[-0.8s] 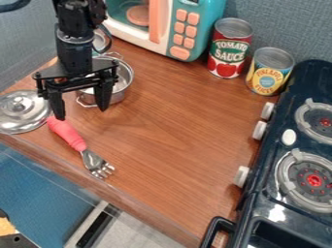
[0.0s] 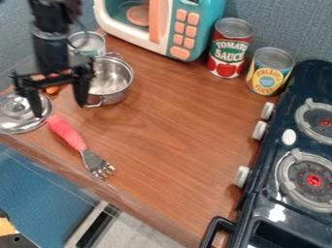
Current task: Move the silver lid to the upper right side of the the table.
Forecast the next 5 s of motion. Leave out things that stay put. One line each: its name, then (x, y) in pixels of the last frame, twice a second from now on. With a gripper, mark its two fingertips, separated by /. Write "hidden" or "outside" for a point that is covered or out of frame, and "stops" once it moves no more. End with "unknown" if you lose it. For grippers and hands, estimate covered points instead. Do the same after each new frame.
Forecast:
silver pot lid: (20, 111) (19, 110) (18, 108) (16, 107) (15, 106) (4, 94) (53, 79) (147, 78) (202, 89) (219, 102) (220, 109)
black robot gripper: (38, 116)/(81, 107) (19, 112)/(57, 103) (1, 108)/(32, 99) (7, 105)/(26, 99) (7, 106)/(20, 101) (1, 94)/(8, 89) (47, 76)/(58, 72) (139, 74)/(153, 70) (196, 86)/(209, 82) (215, 97)/(228, 93) (215, 103)/(231, 97)

